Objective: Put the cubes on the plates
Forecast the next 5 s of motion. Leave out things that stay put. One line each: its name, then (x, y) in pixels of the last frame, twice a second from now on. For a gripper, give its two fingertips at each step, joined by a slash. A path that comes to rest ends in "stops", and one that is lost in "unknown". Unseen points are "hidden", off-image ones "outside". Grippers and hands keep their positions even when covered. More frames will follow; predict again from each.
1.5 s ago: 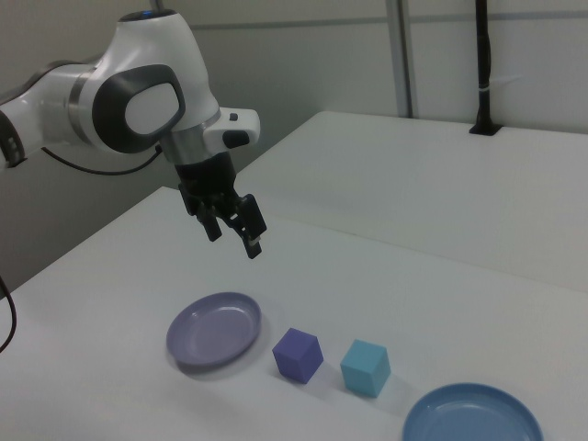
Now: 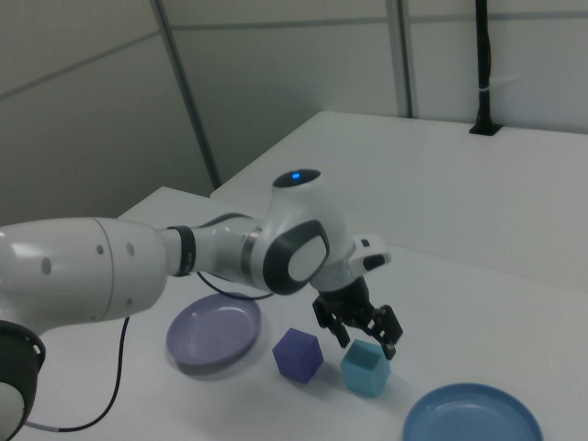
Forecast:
light blue cube: (366, 368) (399, 378) (432, 387) (455, 406) (471, 432) (474, 437) stops
purple cube: (298, 356) (298, 356) (298, 356) (298, 356) (298, 356) (298, 356) (298, 356) (298, 356) (277, 338) (251, 315) (241, 319)
gripper: (390, 356)/(349, 347) (390, 381)/(354, 373) (415, 368)/(387, 360) outside outside/(454, 428) (379, 344)/(335, 324) (303, 344)/(266, 329) (310, 365)/(274, 351) (309, 369)/(284, 359) (261, 329)/(240, 321) (230, 324)/(210, 318)

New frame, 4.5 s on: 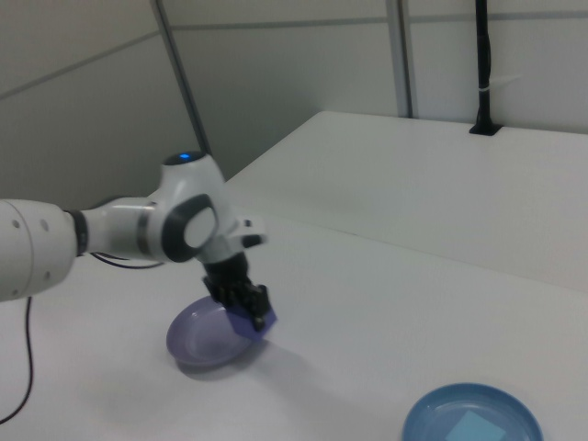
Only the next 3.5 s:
purple cube: (251, 315) (241, 319) (232, 323) stops
gripper: (261, 329)/(240, 321) (230, 324)/(210, 318) (234, 318)/(206, 311) (234, 283)/(205, 274) (253, 272)/(218, 257) (256, 273)/(220, 258) (258, 278)/(222, 262) (257, 278)/(222, 260)

